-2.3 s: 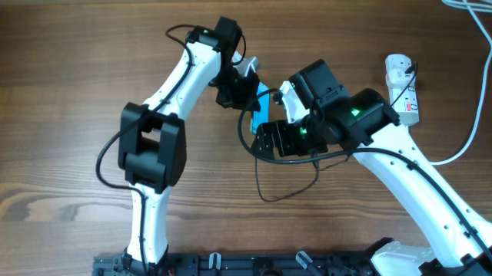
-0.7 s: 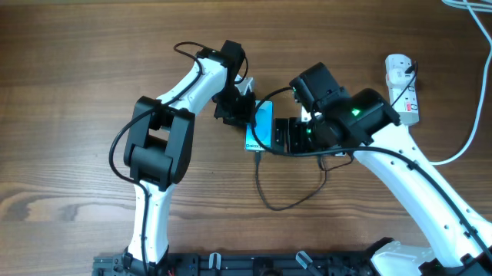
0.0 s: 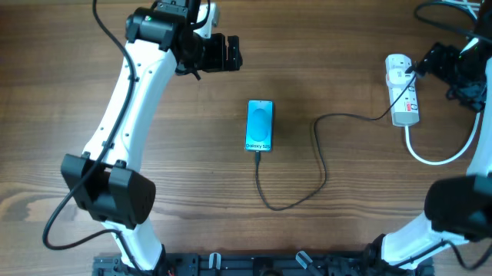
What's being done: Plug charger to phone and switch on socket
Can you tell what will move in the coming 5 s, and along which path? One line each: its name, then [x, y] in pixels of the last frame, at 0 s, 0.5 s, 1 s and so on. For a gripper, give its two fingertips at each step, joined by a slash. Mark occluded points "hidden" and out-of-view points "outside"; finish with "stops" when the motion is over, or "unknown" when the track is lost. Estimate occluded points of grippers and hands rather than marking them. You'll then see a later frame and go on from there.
robot's right gripper: [423, 76]/[462, 101] [452, 62]/[484, 92] [429, 88]/[459, 112] [425, 80]/[454, 103] [415, 88]/[442, 111] [414, 87]/[440, 110] [411, 89]/[436, 112] [413, 87]/[439, 111] [414, 89]/[440, 112] [411, 89]/[436, 113] [408, 102]/[433, 129]

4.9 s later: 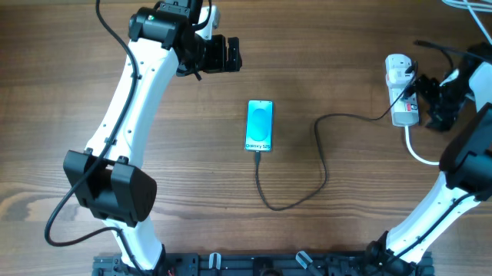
robot's left gripper: [203, 67]/[240, 64] [203, 67]/[240, 64] [202, 67]/[240, 64] [202, 67]/[240, 64] [202, 67]/[240, 64] [202, 67]/[239, 64] [202, 67]/[239, 64] [202, 67]/[239, 64] [202, 67]/[239, 64] [202, 67]/[239, 64] [178, 81]/[219, 80]
robot's right gripper: [403, 100]/[427, 125] [434, 97]/[467, 128] [401, 156]/[430, 187] [404, 156]/[424, 191] [388, 165]/[420, 190] [373, 139]/[414, 142] [356, 140]/[398, 139] stops

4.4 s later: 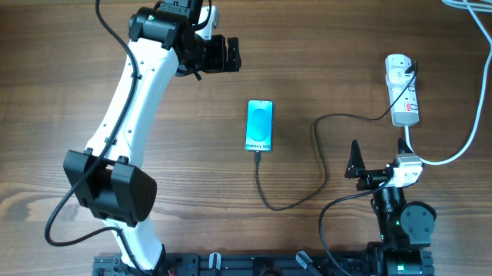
robot's left gripper: [202, 67]/[239, 64] [186, 78]/[226, 76] [156, 122]/[199, 122] [147, 131]/[188, 135] [142, 140]/[184, 146] [142, 144]/[184, 151] [142, 140]/[182, 146] [139, 146]/[177, 147] [136, 146]/[177, 148] [133, 146]/[174, 147] [132, 146]/[174, 147]

